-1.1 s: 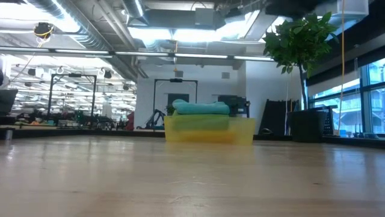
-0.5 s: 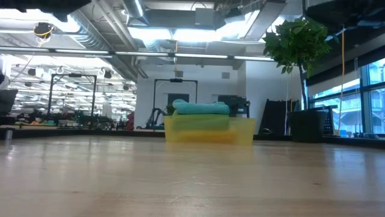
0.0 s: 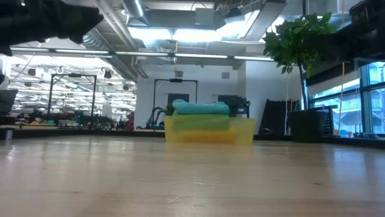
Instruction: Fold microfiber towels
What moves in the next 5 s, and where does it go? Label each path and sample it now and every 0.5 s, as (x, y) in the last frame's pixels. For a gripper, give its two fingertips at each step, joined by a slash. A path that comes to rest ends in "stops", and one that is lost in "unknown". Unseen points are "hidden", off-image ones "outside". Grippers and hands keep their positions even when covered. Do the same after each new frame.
robot's left gripper: (103, 16)/(99, 11) (104, 27)/(98, 22) (106, 32)/(103, 27) stops
robot's right gripper: (305, 35)/(304, 35) (304, 42)/(304, 42) (302, 45)/(301, 46) stops

